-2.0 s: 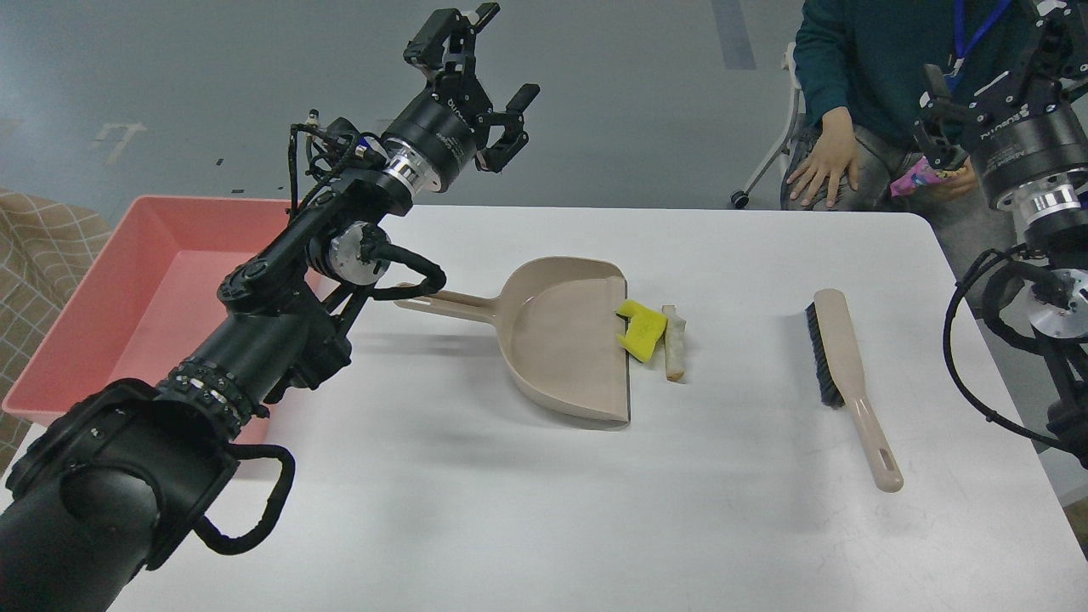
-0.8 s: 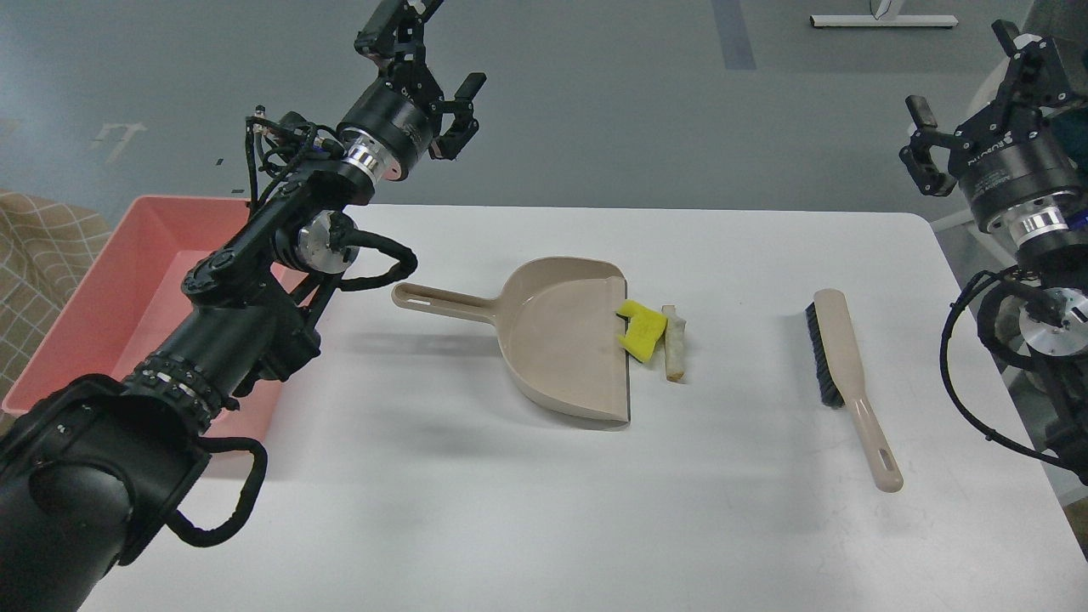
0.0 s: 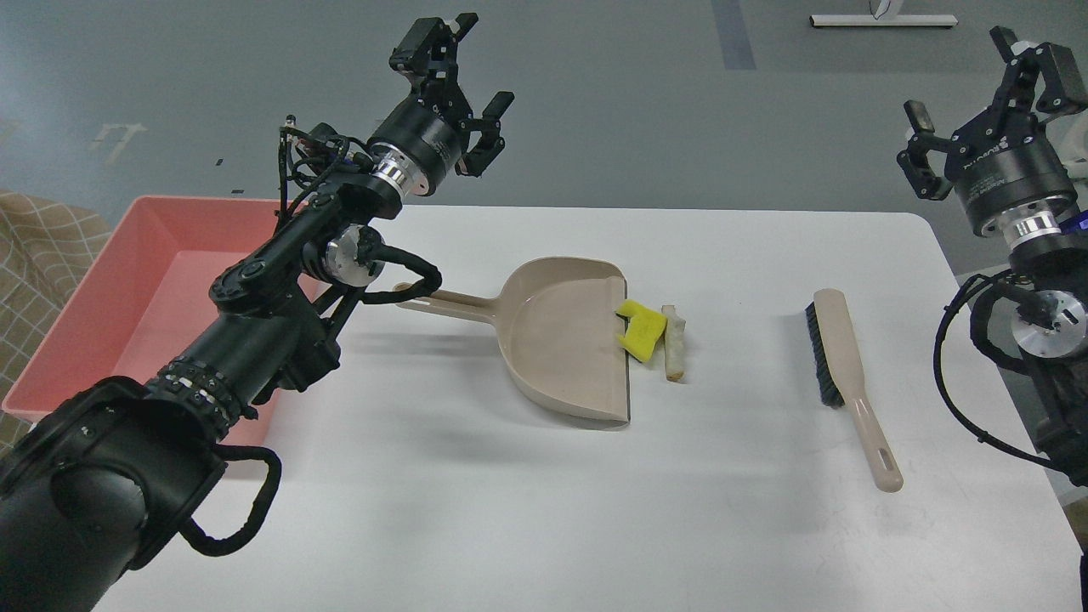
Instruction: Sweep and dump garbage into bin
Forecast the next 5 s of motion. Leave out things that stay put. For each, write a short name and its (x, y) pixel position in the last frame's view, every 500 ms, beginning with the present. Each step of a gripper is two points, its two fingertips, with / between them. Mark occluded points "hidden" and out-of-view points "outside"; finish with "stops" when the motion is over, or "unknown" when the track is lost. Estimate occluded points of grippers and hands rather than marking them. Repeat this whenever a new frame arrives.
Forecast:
robot's left gripper: (471, 19)/(506, 91) (477, 20)/(511, 92) (480, 18)/(514, 90) (506, 31)/(515, 106) (510, 196)/(497, 249) (479, 277)/(457, 320) (458, 289)/(437, 333) (442, 276)/(422, 320) (446, 276)/(428, 315) (450, 274)/(437, 303) (450, 285)/(450, 285)

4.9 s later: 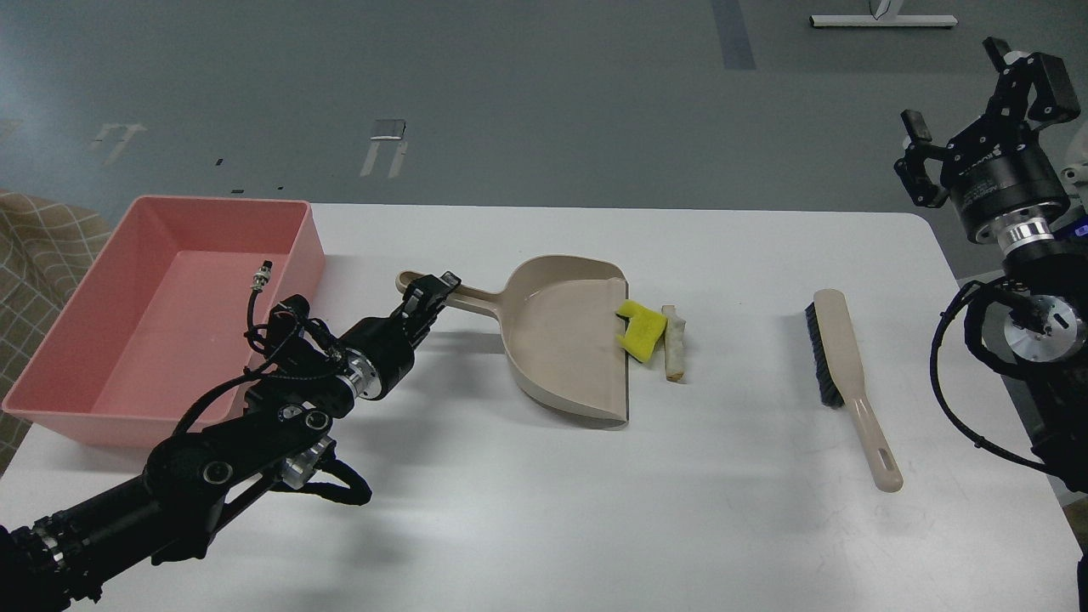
robot's left gripper: (450, 286)/(450, 286) (444, 274)/(444, 274) (436, 260)/(436, 260) (447, 264)/(447, 264) stops
robot's right gripper: (993, 43)/(914, 109) (992, 42)/(913, 108) (926, 162)/(916, 227) (932, 352)/(979, 385) (883, 398)/(933, 424) (854, 411)/(896, 428) (832, 419)/(872, 431) (834, 430)/(874, 443) (835, 433)/(866, 443) (840, 435)/(855, 439) (860, 442)/(860, 442)

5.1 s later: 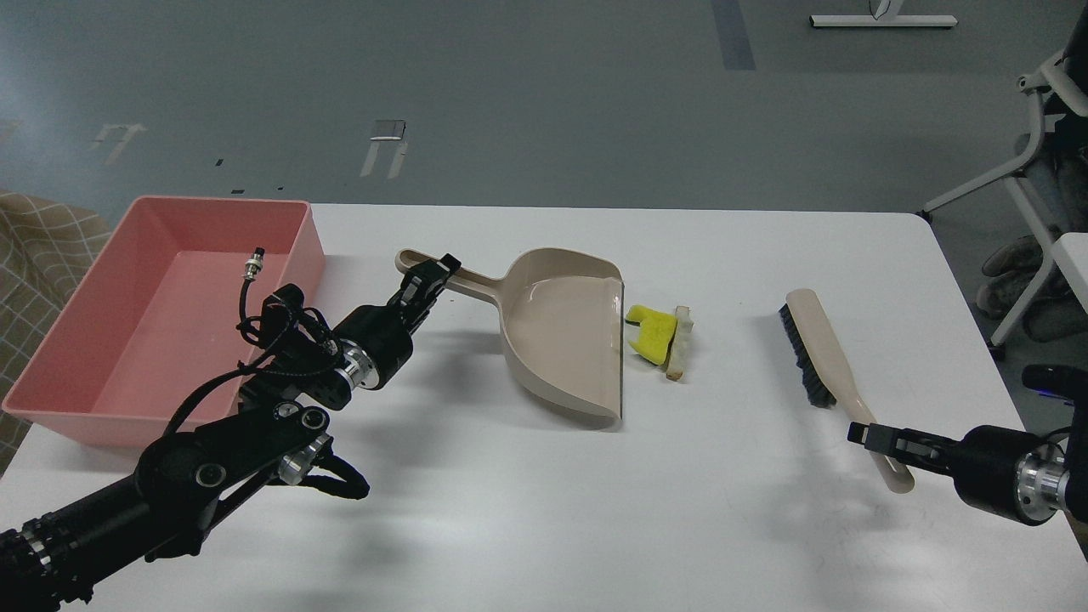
beige dustpan: (546, 325) (547, 330) (546, 331) (543, 319) (536, 286) (528, 242) (419, 162) (235, 173) (103, 193) (41, 170) (19, 158)
beige hand brush: (836, 377) (797, 355) (692, 357) (664, 336) (752, 284) (821, 264) (822, 299) (818, 297) (812, 296) (802, 299) (798, 301)
yellow sponge piece: (651, 333) (651, 333) (597, 351) (554, 356) (545, 318) (533, 271) (422, 200) (232, 214) (111, 239) (55, 231) (161, 306)
bread slice: (678, 343) (678, 343) (634, 355) (597, 345) (589, 304) (580, 254) (477, 181) (290, 190) (167, 221) (111, 215) (225, 317)
robot's left gripper: (450, 267)/(450, 267) (453, 276)/(453, 276) (452, 280)/(452, 280) (452, 280)/(452, 280) (437, 266)/(437, 266) (412, 214)/(412, 214) (285, 140)/(285, 140) (72, 172)/(72, 172) outside outside outside
robot's right gripper: (857, 433)/(857, 433) (815, 416)/(815, 416) (721, 419)/(721, 419) (629, 419)/(629, 419) (736, 359)/(736, 359) (839, 337)/(839, 337) (837, 362)/(837, 362) (831, 360)/(831, 360) (826, 359)/(826, 359) (815, 361)/(815, 361) (809, 363)/(809, 363)

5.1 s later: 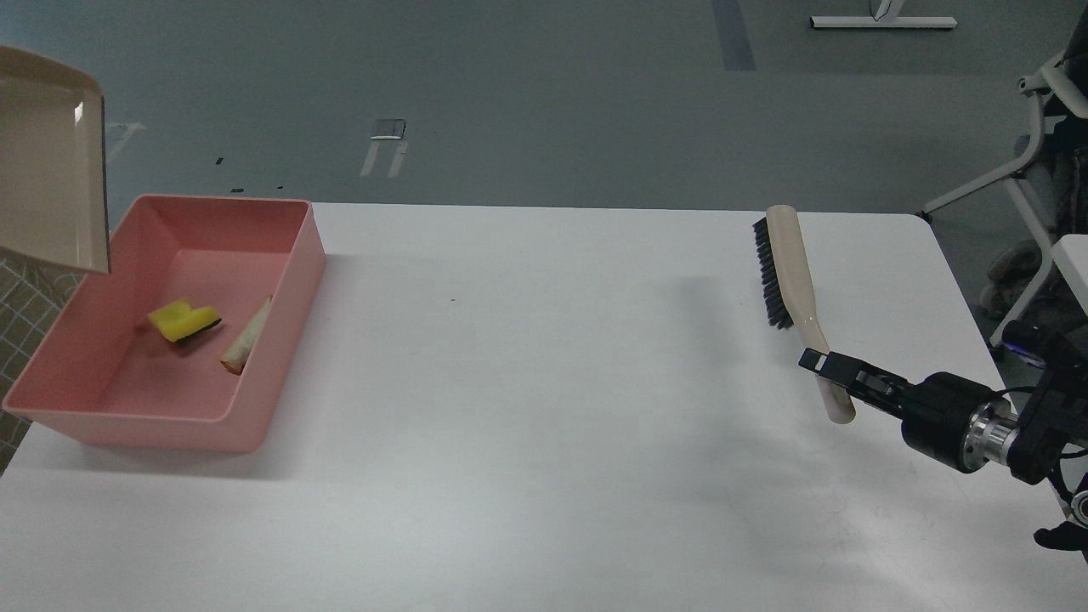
beige dustpan: (17, 156) (91, 68) (363, 140) (525, 241) (548, 272) (549, 280) (550, 284) (557, 316) (551, 333) (549, 338) (549, 342)
beige hand brush: (797, 301) (805, 305) (821, 328) (834, 352) (833, 354) (830, 362) (836, 377) stops
robot's left gripper: outside outside (226, 112)/(226, 112) (414, 208)/(414, 208) (436, 242)/(436, 242) (437, 246)/(437, 246) (437, 248)/(437, 248) (454, 281)/(454, 281) (453, 279)/(444, 306) (452, 279)/(436, 323) (442, 346)/(418, 385)
robot's right gripper: (809, 363)/(809, 363) (814, 365)/(814, 365) (835, 386)/(835, 386) (848, 411)/(848, 411) (846, 415)/(846, 415) (833, 411)/(867, 433) (873, 374)/(918, 405) (995, 206)/(1018, 261) (1033, 115)/(1008, 192) (1035, 103)/(1006, 182) (1042, 98)/(1011, 177)

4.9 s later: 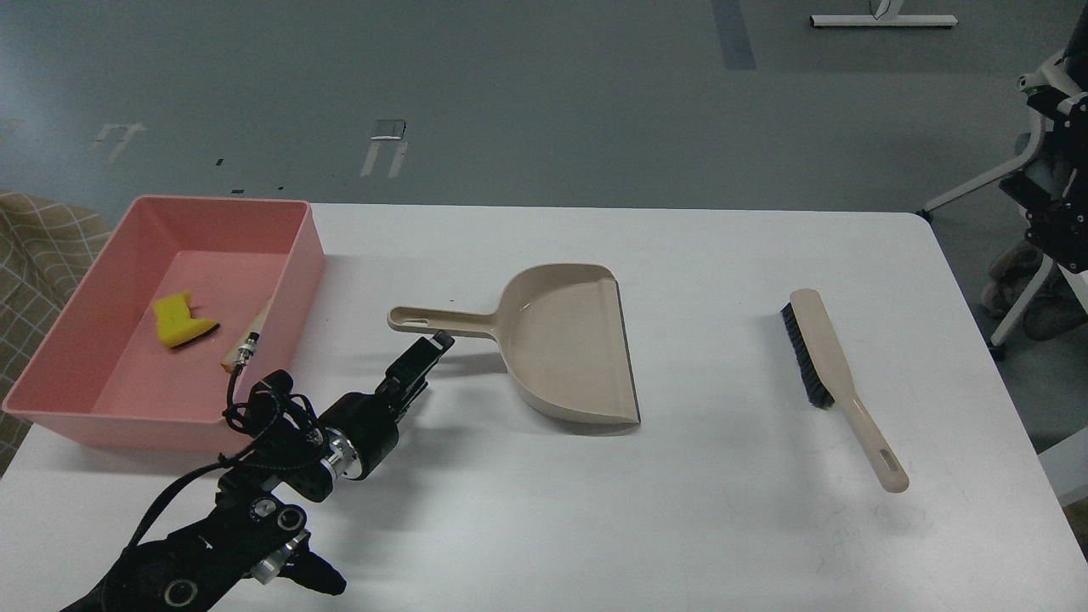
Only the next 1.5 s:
robot's left gripper: (446, 341)/(423, 380) (399, 309)/(376, 347) outside/(346, 69) (418, 29)/(437, 98)
robot's right gripper: (1041, 98)/(1010, 177) (1052, 98)/(1020, 178) (1086, 21)/(1022, 105) outside/(849, 60)

